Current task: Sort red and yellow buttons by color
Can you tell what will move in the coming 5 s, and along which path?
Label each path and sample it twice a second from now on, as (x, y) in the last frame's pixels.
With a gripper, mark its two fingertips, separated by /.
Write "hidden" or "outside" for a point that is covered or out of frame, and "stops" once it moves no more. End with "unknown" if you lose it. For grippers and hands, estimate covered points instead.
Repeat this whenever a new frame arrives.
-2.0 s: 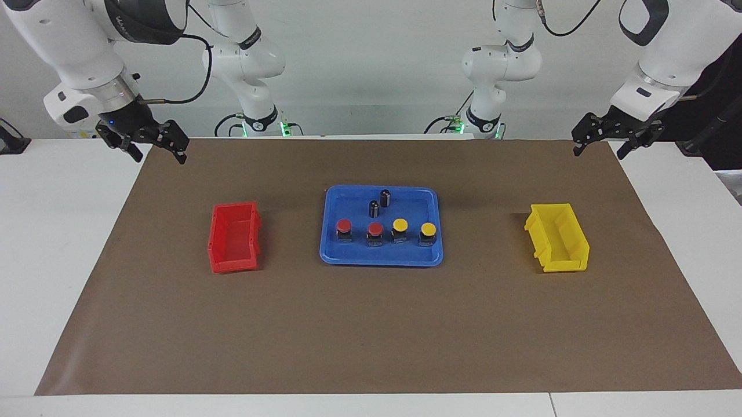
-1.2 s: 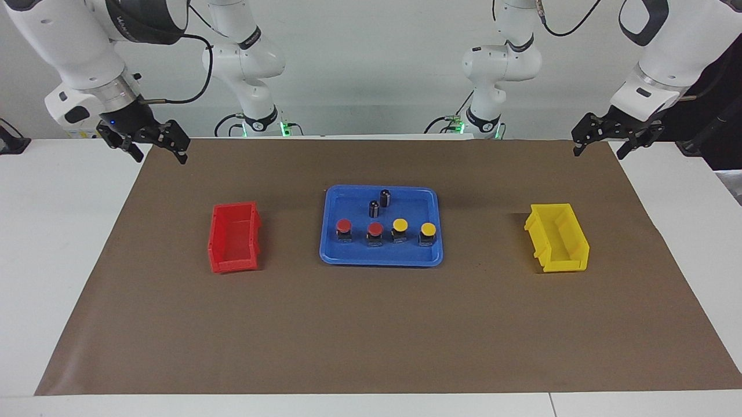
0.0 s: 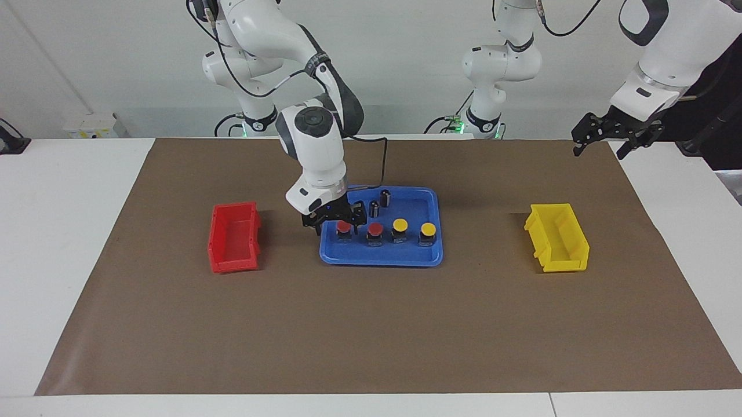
red push button: (344, 231) (344, 231) (344, 231) (344, 231) (306, 218) (247, 215) (235, 220) stops
yellow push button: (428, 234) (428, 234) (428, 234) (428, 234) (428, 234) (428, 234) (429, 234) (448, 228) (506, 218) (555, 221) (557, 222)
robot's left gripper: (579, 153)/(620, 156) (579, 153)/(620, 156) (579, 153)/(619, 156) (575, 156)/(616, 159) (481, 195)/(513, 194) (416, 230)/(442, 228) (420, 234)/(435, 232) (440, 226)/(454, 224) (536, 207)/(552, 207) (564, 216)/(578, 215) (554, 220)/(567, 220)
robot's right gripper: (320, 234)/(354, 233) (329, 230)/(358, 229) (331, 230)/(357, 229) (337, 232)/(352, 231) (306, 219)/(322, 218) (228, 212)/(244, 210) (225, 220)/(240, 218) (228, 224)/(242, 222) (214, 218)/(243, 213) (318, 217)/(347, 215) (362, 234)/(388, 233)

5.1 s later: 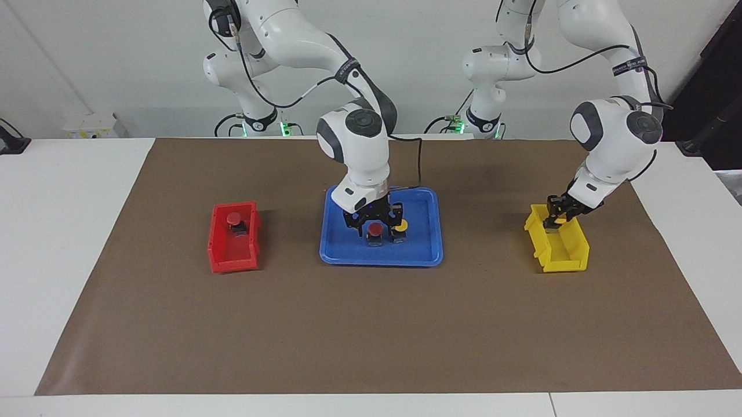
red push button: (374, 234) (374, 234) (368, 233) (300, 233) (241, 237) (233, 241) stops
yellow push button: (400, 231) (400, 231) (400, 231) (400, 231) (400, 231) (400, 231) (400, 231) (400, 231) (405, 230) (440, 229) (496, 232)
robot's left gripper: (553, 221)/(566, 220) (550, 222)/(563, 221) (557, 220)/(580, 219) (588, 175)/(628, 176) (559, 171)/(601, 174) (438, 218)/(473, 217) (392, 226)/(425, 228) (386, 225)/(417, 228) (393, 231)/(406, 231) (447, 223)/(463, 222) (548, 219)/(564, 217)
robot's right gripper: (362, 235)/(388, 234) (364, 236)/(388, 235) (366, 235)/(380, 235) (280, 230)/(296, 229) (224, 239)/(240, 236) (228, 240)/(243, 238) (225, 243)/(240, 240) (211, 237)/(245, 230) (186, 190)/(224, 182) (149, 159)/(190, 154) (153, 158)/(194, 153)

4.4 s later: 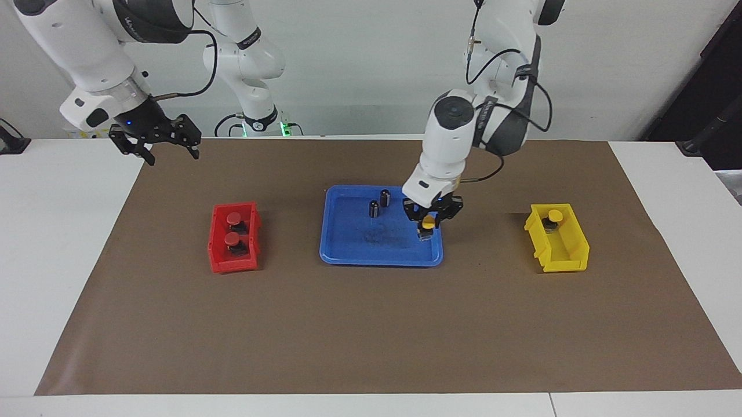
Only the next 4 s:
yellow push button: (427, 228) (483, 231) (539, 234) (578, 238) (568, 243) (562, 246) stops
robot's left gripper: (421, 227)/(436, 227) (532, 217)/(548, 215) (581, 231)/(597, 231) (575, 235)/(590, 236) (564, 241)/(579, 242) (557, 245)/(574, 246) (562, 241)/(588, 243) (575, 210)/(613, 212) (576, 171)/(617, 174)
robot's right gripper: (154, 163)/(195, 157) (152, 158)/(193, 153) (139, 160)/(182, 157) stops

